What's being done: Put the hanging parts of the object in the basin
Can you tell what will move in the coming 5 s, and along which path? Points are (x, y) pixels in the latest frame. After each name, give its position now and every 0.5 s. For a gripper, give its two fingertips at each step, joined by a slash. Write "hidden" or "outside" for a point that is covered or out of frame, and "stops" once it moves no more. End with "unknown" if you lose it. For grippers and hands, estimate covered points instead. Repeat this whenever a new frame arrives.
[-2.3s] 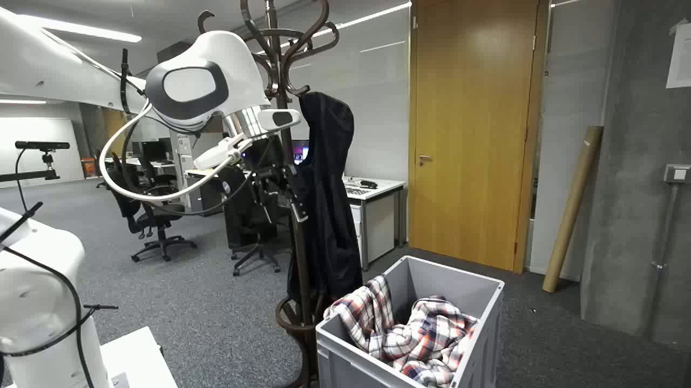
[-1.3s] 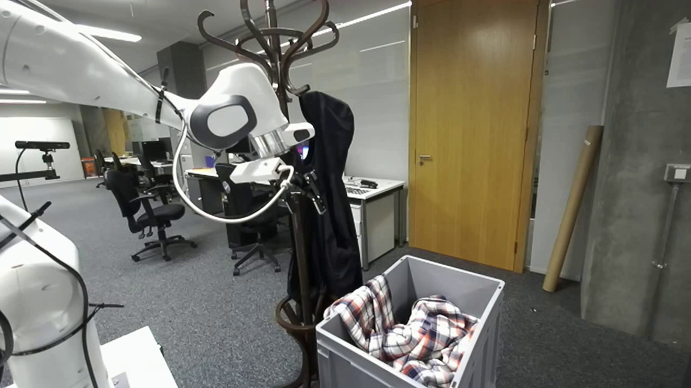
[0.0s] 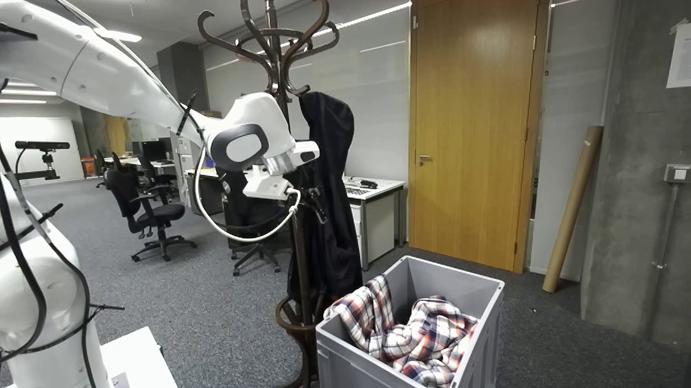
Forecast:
gripper: (325, 220)/(301, 217) (322, 224)/(300, 220) (318, 230)/(297, 225) (322, 235)/(302, 229) (332, 237)/(311, 233) (339, 243)/(318, 241) (342, 251)/(322, 248) (342, 252)/(321, 249) (344, 250)/(324, 250) (340, 256)/(320, 260) (336, 256)/(315, 262)

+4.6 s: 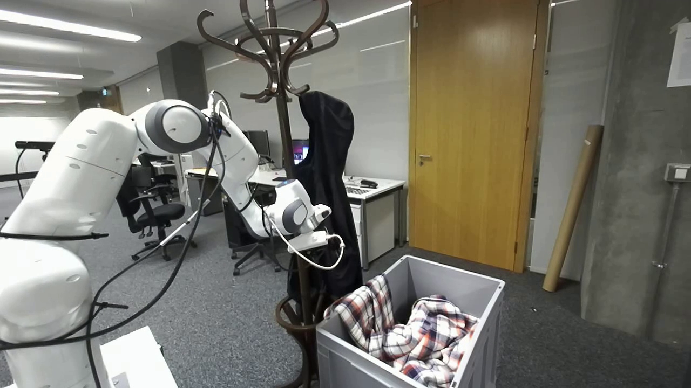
gripper: (339, 256)/(318, 261) (337, 256)/(316, 262) (335, 259)/(314, 266) (338, 262)/(318, 273) (340, 270)/(322, 283) (335, 280)/(317, 293) (332, 290)/(314, 302) (332, 298)/(314, 309) (336, 296)/(321, 309) (339, 303)/(325, 315) (338, 306)/(332, 310)

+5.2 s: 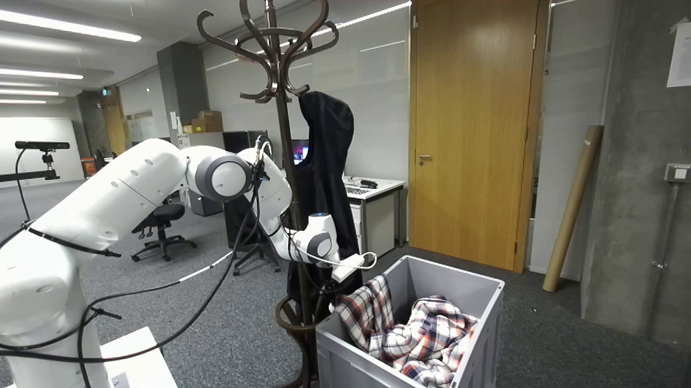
gripper: (338, 304)/(336, 306) (347, 288)/(346, 290) (364, 269)/(362, 270) (387, 261)/(385, 263) (405, 269)/(403, 270) (411, 281)/(402, 286) (404, 269)/(384, 282) (376, 242)/(357, 256) (355, 236)/(340, 251) (355, 250)/(342, 265) (358, 265)/(345, 279)

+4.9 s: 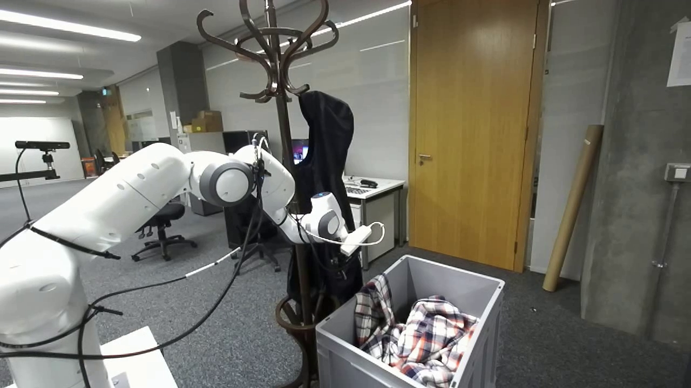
gripper: (358, 263)/(345, 277) (358, 274)/(345, 288) (359, 283)/(347, 296) (360, 286)/(348, 299) (364, 287)/(353, 301) (364, 294)/(359, 301) (367, 278)/(367, 278) (388, 254)/(388, 254) (418, 254)/(417, 255) (420, 260)/(411, 269) (411, 251)/(392, 266)

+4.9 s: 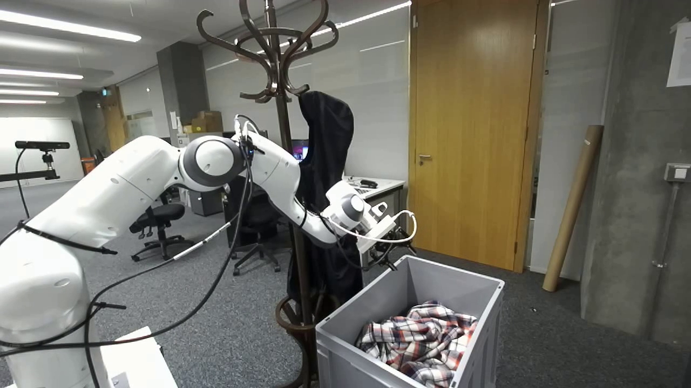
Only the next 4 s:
gripper: (414, 254)/(398, 268) (408, 245)/(388, 257) (397, 225)/(378, 232) (361, 217)/(343, 214) (332, 211)/(313, 206) (326, 222)/(305, 221) (315, 218)/(292, 219) (310, 215)/(287, 217) (293, 221)/(270, 224)

